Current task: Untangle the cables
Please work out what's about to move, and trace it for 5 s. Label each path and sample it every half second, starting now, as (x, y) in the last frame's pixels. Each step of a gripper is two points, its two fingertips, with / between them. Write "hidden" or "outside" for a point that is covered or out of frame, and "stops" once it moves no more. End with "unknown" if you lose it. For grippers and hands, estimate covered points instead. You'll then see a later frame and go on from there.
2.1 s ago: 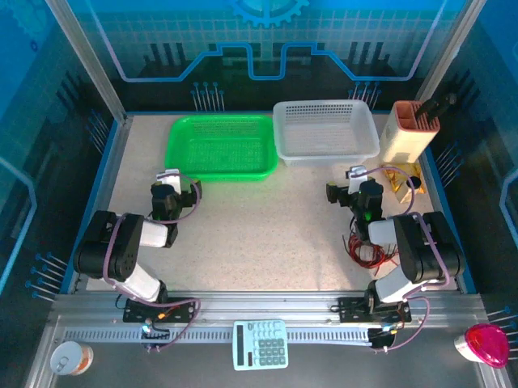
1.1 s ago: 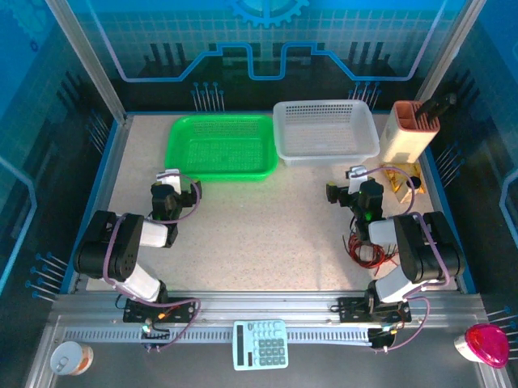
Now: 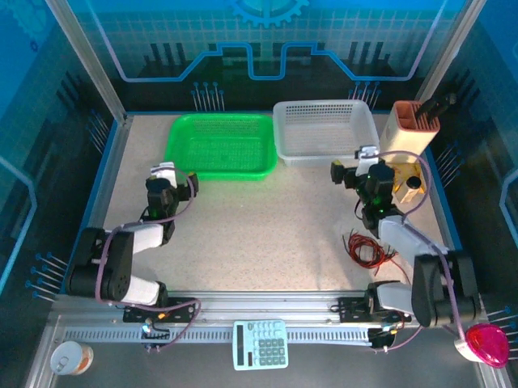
bundle of red and black cables: (368, 251) (368, 251) (368, 251) (364, 248) (346, 234) (342, 233) (323, 230) (307, 225) (293, 218) (278, 211) (278, 211)
thin red cable: (371, 254) (371, 254) (371, 254) (366, 250) (347, 234) (343, 233) (324, 230) (308, 224) (294, 216) (279, 209) (279, 209)
robot's left gripper: (161, 176)/(189, 174) (145, 161)/(174, 151) (170, 180)/(192, 167) (175, 180)/(196, 168) (171, 182)/(192, 170) (173, 190)/(194, 178) (186, 191)/(207, 180) (200, 190)/(221, 179) (222, 184)/(244, 174) (249, 182)/(270, 173) (246, 162)/(268, 152)
robot's right gripper: (338, 162)/(367, 159) (316, 164)/(339, 166) (345, 221)/(373, 235) (328, 224)/(354, 236) (261, 196)/(280, 196) (315, 214)/(340, 220) (312, 227)/(335, 235) (253, 208)/(274, 211) (276, 188)/(298, 193) (304, 188)/(328, 196) (299, 196)/(321, 200)

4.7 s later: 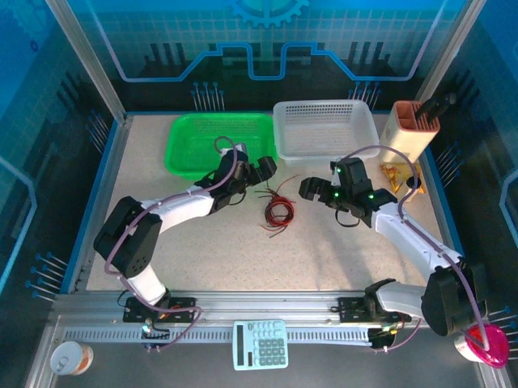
bundle of red and black cables: (278, 211) (278, 211) (278, 211) (278, 211) (277, 211) (270, 211) (264, 206) (264, 207) (264, 207) (263, 200) (262, 194)
thin red cable: (279, 209) (279, 209) (279, 209) (279, 209) (278, 209) (270, 209) (264, 205) (264, 206) (264, 206) (263, 200) (262, 194)
robot's left gripper: (249, 174)/(271, 164) (235, 157)/(257, 146) (228, 147)/(251, 137) (213, 194)/(236, 185) (219, 202)/(243, 194) (231, 203)/(254, 194) (245, 199)/(258, 194) (252, 197)/(252, 197) (234, 195)/(255, 188) (238, 203)/(257, 197) (250, 189)/(252, 187)
robot's right gripper: (303, 189)/(328, 197) (295, 203)/(314, 207) (285, 205)/(299, 206) (286, 212)/(298, 211) (286, 215)/(293, 215) (281, 212)/(281, 212) (275, 205)/(276, 205) (276, 202)/(276, 202) (277, 207)/(277, 207) (271, 201)/(271, 201) (275, 196)/(275, 196)

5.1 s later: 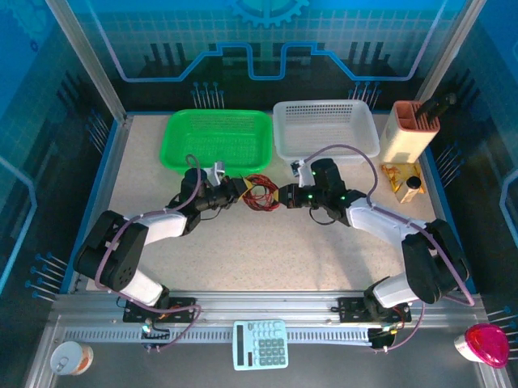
bundle of red and black cables: (261, 192) (264, 202) (269, 207) (271, 209) (271, 210) (272, 210) stops
thin red cable: (261, 192) (263, 202) (265, 207) (265, 209) stops
robot's left gripper: (250, 186)/(250, 185) (248, 195)/(249, 194) (232, 203)/(245, 191) (214, 195)/(233, 184) (196, 205)/(218, 190) (189, 212)/(211, 196) (197, 213)/(221, 199) (209, 205)/(228, 197) (214, 199)/(229, 195) (216, 201)/(227, 199) (219, 198)/(225, 197)
robot's right gripper: (276, 195)/(276, 195) (282, 202)/(282, 202) (288, 204)/(299, 205) (269, 204)/(281, 201) (257, 211)/(267, 207) (248, 211)/(251, 210) (262, 220)/(263, 220) (257, 219)/(265, 215) (259, 213)/(273, 208) (267, 212)/(281, 207) (269, 211)/(283, 206)

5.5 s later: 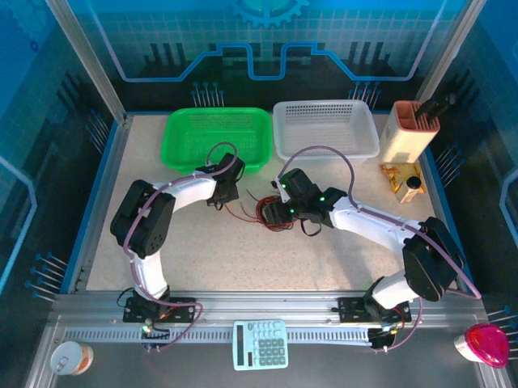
bundle of red and black cables: (274, 213) (274, 211) (277, 212) (277, 212) (277, 211) (272, 206) (271, 199) (268, 200) (262, 200) (255, 197) (255, 209)
thin red cable: (268, 213) (268, 209) (269, 203) (269, 195) (267, 186) (265, 172) (265, 155) (261, 152) (263, 144) (271, 130) (278, 136)
robot's left gripper: (222, 196)/(223, 196) (228, 176)/(228, 176) (239, 161)/(240, 161) (245, 156)/(245, 156) (228, 146)/(251, 141) (205, 163)/(234, 156) (212, 181)/(240, 175) (235, 188)/(260, 188) (247, 192)/(270, 194) (240, 203)/(262, 205) (238, 202)/(263, 204)
robot's right gripper: (270, 213)/(284, 208) (262, 210)/(276, 204) (243, 198)/(257, 191) (237, 179)/(245, 176) (241, 158)/(242, 158) (252, 128)/(252, 128) (254, 99)/(255, 99) (250, 108)/(251, 108) (246, 108)/(247, 107) (273, 70)/(274, 70) (291, 77)/(291, 77)

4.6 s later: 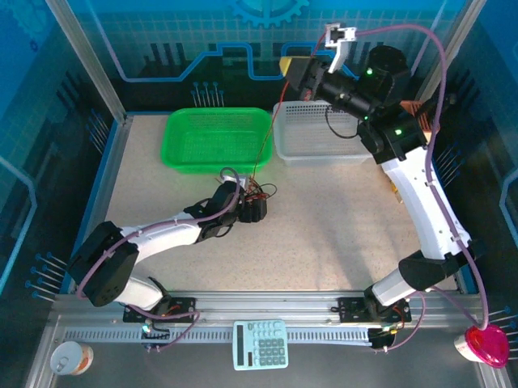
bundle of red and black cables: (254, 196) (256, 213) (263, 207) (271, 202) (278, 196) (269, 207) (259, 215) stops
thin red cable: (272, 127) (279, 138) (281, 134) (282, 130) (283, 125) (266, 133) (286, 125) (307, 97) (329, 69) (329, 78) (317, 123)
robot's left gripper: (240, 204)/(262, 205) (238, 199)/(264, 201) (243, 192)/(269, 195) (247, 211)/(272, 215) (250, 190)/(275, 194) (266, 189)/(287, 193) (255, 207)/(273, 209) (254, 204)/(279, 207) (255, 187)/(281, 190) (250, 179)/(275, 181) (247, 177)/(272, 179)
robot's right gripper: (282, 62)/(282, 62) (289, 83)/(290, 83) (282, 74)/(283, 74) (285, 45)/(285, 45) (278, 58)/(279, 58) (257, 78)/(257, 77) (302, 36)/(302, 36) (325, 15)/(326, 15) outside outside (295, 102)/(295, 102)

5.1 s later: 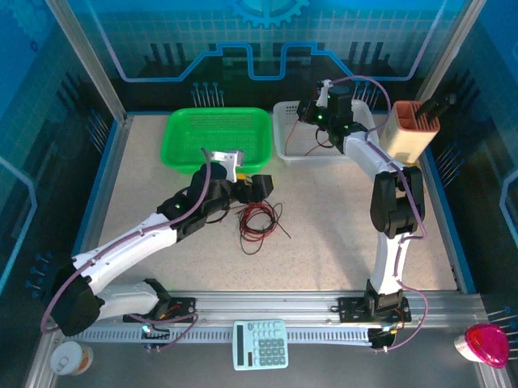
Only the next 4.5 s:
bundle of red and black cables: (258, 216) (258, 216) (258, 216) (258, 216) (258, 216) (258, 216) (258, 216) (258, 216) (263, 215) (277, 204)
thin red cable: (315, 133) (321, 139) (322, 143) stops
robot's left gripper: (245, 176)/(270, 178) (236, 178)/(261, 178) (234, 178)/(259, 176) (234, 180)/(260, 178) (227, 188)/(254, 186) (214, 200)/(242, 195) (214, 200)/(242, 194) (215, 199)/(242, 194) (217, 199)/(244, 194) (219, 195)/(245, 193)
robot's right gripper: (298, 107)/(299, 107) (316, 124)/(317, 124) (327, 132)/(343, 136) (323, 104)/(344, 113) (302, 114)/(322, 120) (288, 211)/(307, 208) (285, 228)/(302, 230) (280, 231)/(286, 232) (273, 198)/(273, 198) (260, 145)/(260, 145)

